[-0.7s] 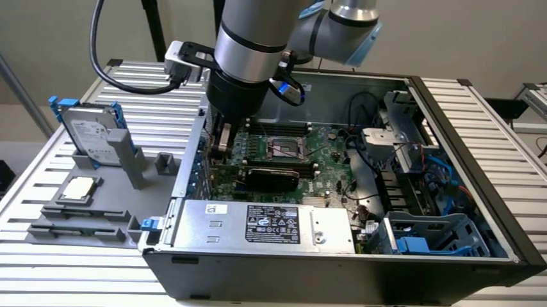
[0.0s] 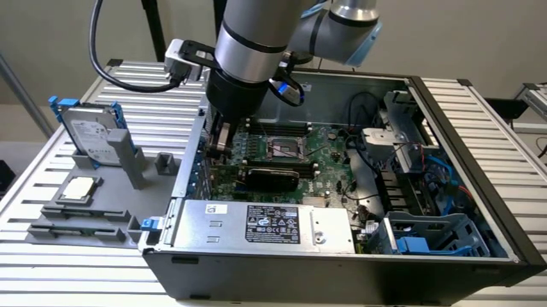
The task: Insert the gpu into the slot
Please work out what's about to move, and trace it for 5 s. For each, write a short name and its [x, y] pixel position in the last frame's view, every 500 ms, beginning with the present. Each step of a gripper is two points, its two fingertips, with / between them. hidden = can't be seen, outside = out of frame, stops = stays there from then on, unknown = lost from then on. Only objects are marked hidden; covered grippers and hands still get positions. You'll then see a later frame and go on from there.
gripper: [215, 154]/[215, 154] [213, 153]/[213, 153] [212, 153]/[212, 153] [212, 153]/[212, 153] [212, 153]/[212, 153] [214, 153]/[214, 153] [219, 153]/[219, 153] [228, 155]/[228, 155] [239, 156]/[239, 156] [252, 157]/[252, 157] [263, 157]/[263, 157]

